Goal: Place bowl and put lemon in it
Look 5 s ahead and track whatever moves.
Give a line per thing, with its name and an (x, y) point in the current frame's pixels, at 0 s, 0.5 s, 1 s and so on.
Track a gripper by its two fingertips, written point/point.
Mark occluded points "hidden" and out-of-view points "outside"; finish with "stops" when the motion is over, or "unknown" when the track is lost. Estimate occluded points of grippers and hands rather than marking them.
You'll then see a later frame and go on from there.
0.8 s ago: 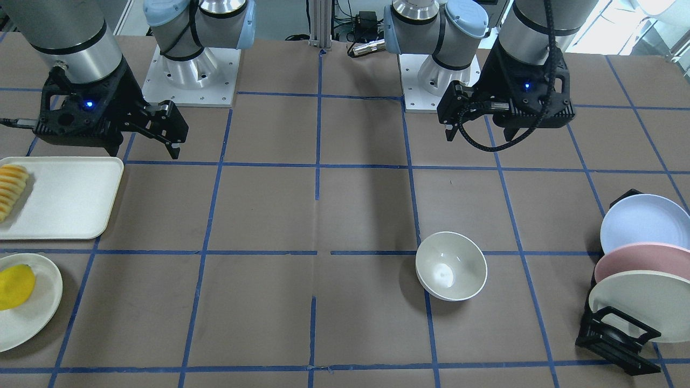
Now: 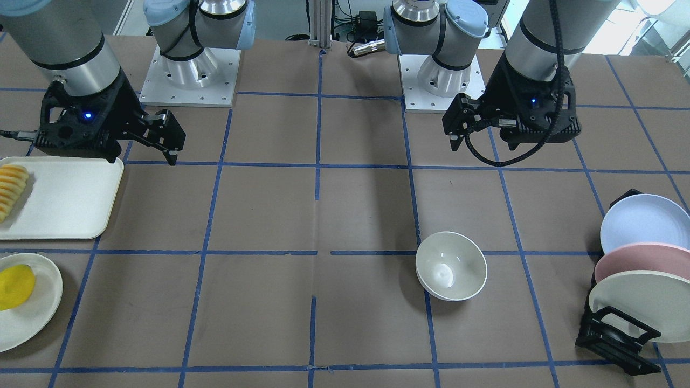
white bowl: (451, 266) (451, 266) (451, 266) (450, 266) (449, 267) (448, 268) (412, 260) (364, 249) (343, 247) (328, 248) (318, 248)
yellow lemon: (13, 287) (13, 287) (13, 287) (13, 287) (13, 287) (13, 287) (9, 282) (3, 276) (26, 266) (55, 255) (99, 247)
robot's left gripper: (507, 148)/(455, 148) (524, 212)/(476, 211) (520, 262)/(477, 260) (504, 278)/(465, 277) (490, 277)/(458, 276) (471, 278)/(470, 278) (470, 271)/(470, 271) (403, 255)/(403, 255) (353, 252)/(353, 252) (346, 252)/(346, 252) (355, 253)/(342, 252)
robot's right gripper: (171, 161)/(115, 158) (103, 203)/(50, 193) (34, 245)/outside (7, 280)/outside (11, 298)/outside (21, 297)/outside (20, 297)/outside (8, 290)/outside (9, 274)/outside (52, 257)/(17, 254) (122, 243)/(85, 241)

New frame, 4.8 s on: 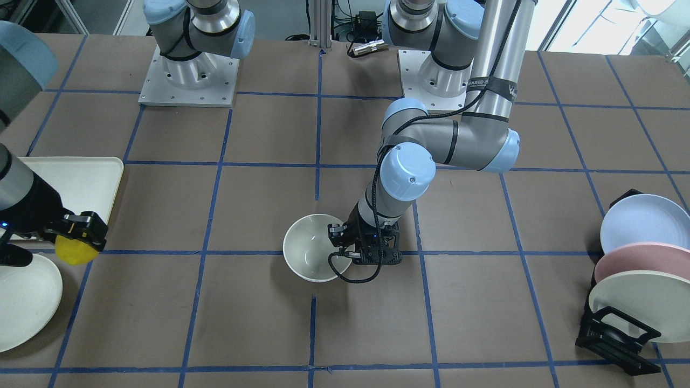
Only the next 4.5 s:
yellow lemon: (75, 248) (152, 246) (228, 243) (293, 243) (318, 249) stops
robot's left gripper: (348, 253)/(345, 253) (393, 238)/(355, 239) (473, 193)/(427, 190) (503, 153)/(453, 150) (511, 159)/(459, 156) (504, 160)/(453, 156) stops
robot's right gripper: (99, 246)/(62, 244) (172, 235)/(137, 234) (250, 229)/(217, 227) (314, 243)/(283, 242) (331, 250)/(302, 250) (334, 257)/(303, 258) (333, 255)/(290, 255) (263, 236)/(215, 230) (181, 207)/(130, 194) (166, 179)/(114, 167)

